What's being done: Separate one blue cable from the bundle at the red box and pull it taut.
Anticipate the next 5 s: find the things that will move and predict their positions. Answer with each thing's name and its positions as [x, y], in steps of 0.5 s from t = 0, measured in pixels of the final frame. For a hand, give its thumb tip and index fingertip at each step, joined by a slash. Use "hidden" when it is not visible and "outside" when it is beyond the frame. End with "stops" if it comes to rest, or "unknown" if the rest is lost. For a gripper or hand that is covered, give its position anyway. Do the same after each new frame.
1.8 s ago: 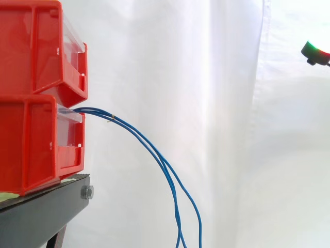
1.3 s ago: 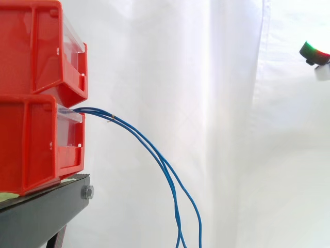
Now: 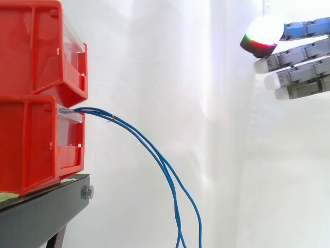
five-fingered robot hand: [325, 0]/[262, 31] [299, 9]/[235, 50] [272, 18]/[209, 69] [247, 37]/[185, 90] [223, 62]/[164, 113] [199, 88]/[142, 136] [196, 94]/[138, 143] [197, 96]/[138, 147] [195, 101]/[136, 151] [191, 107]/[131, 155] [188, 112]/[128, 157]

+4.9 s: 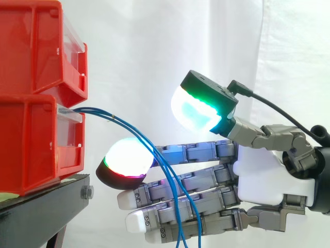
blue cable with tape marker: [156, 156] [162, 154] [175, 148] [179, 146] [152, 159] [152, 159] [154, 159] [178, 143] [178, 145] [181, 141] [178, 144]
blue cable: [160, 154] [165, 152] [176, 147] [179, 144] [156, 154] [158, 153] [159, 151] [186, 131] [184, 129] [179, 131] [176, 135]
blue cable: [157, 152] [162, 150] [171, 144] [174, 140] [152, 154] [152, 158] [152, 159] [182, 128] [179, 125] [174, 128] [171, 131]
five-fingered robot hand: [188, 112]/[127, 158] [189, 110]/[132, 153] [185, 112]/[138, 145] [175, 113]/[134, 137] [153, 127]/[115, 152] [152, 123]/[111, 158] [162, 107]/[112, 158] [161, 95]/[121, 120] [160, 84]/[124, 119] [162, 97]/[127, 118] [162, 104]/[130, 123]

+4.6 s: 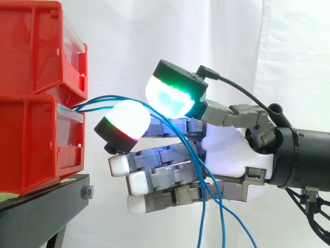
blue cable with tape marker: [181, 141] [177, 145] [172, 148] [170, 148] [168, 149] [166, 151] [164, 150] [161, 150] [162, 150] [167, 149] [172, 147]
blue cable: [178, 132] [176, 135] [173, 139] [171, 141] [168, 146] [168, 147] [166, 146] [163, 148] [164, 147] [166, 147] [164, 152]
blue cable: [173, 129] [171, 132] [170, 136] [168, 141] [165, 145] [165, 147] [163, 147] [160, 147] [160, 146] [155, 150] [134, 160]
five-fingered robot hand: [162, 100]/[128, 117] [162, 105]/[131, 125] [164, 117]/[135, 133] [169, 128]/[141, 141] [164, 119]/[141, 148] [170, 138]/[141, 148] [169, 137]/[138, 147] [165, 132]/[136, 146] [166, 123]/[134, 145] [167, 113]/[133, 145] [176, 131]/[137, 145]

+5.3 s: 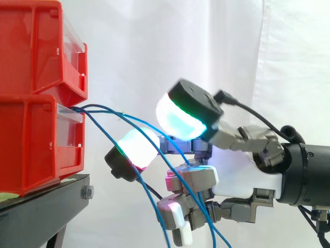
blue cable with tape marker: [176, 147] [176, 147] [179, 146] [174, 147] [173, 148] [175, 149] [175, 150] [176, 148] [177, 145] [178, 142] [179, 140]
five-fingered robot hand: [174, 121]/[138, 146] [175, 133]/[140, 144] [181, 126]/[138, 138] [175, 105]/[132, 141] [175, 108]/[128, 149] [175, 111]/[131, 153] [172, 116]/[135, 148] [169, 114]/[136, 143] [166, 108]/[136, 136] [163, 103]/[135, 131] [162, 101]/[133, 128]

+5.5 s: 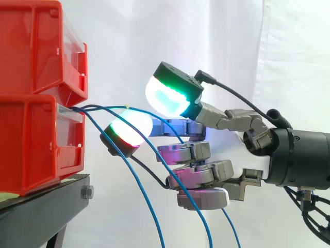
blue cable with tape marker: [179, 138] [180, 142] [180, 145] [181, 149] [191, 143] [197, 131] [191, 134] [187, 141] [187, 146] [187, 146] [184, 148]
blue cable: [157, 153] [156, 154] [154, 154] [152, 155] [150, 156] [154, 153] [149, 155] stops
blue cable: [128, 165] [124, 166] [120, 167] [117, 168] stops
five-fingered robot hand: [161, 99]/[132, 126] [165, 108]/[135, 132] [168, 117]/[139, 139] [172, 126]/[142, 145] [181, 118]/[151, 140] [188, 94]/[157, 133] [190, 103]/[157, 131] [189, 99]/[146, 136] [180, 119]/[138, 156] [178, 116]/[136, 151] [172, 123]/[139, 145]

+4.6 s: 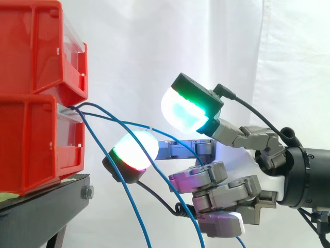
blue cable with tape marker: [187, 146] [183, 149] [191, 133] [190, 135] [192, 137] [196, 135] [194, 139] [190, 146] [189, 145] [191, 141] [193, 137]
five-fingered robot hand: [178, 114]/[136, 149] [171, 125]/[139, 144] [175, 96]/[143, 128] [172, 106]/[146, 128] [175, 107]/[147, 130] [184, 105]/[154, 135] [184, 102]/[161, 139] [175, 120]/[148, 161] [172, 120]/[143, 160] [174, 115]/[145, 147] [177, 111]/[148, 133]

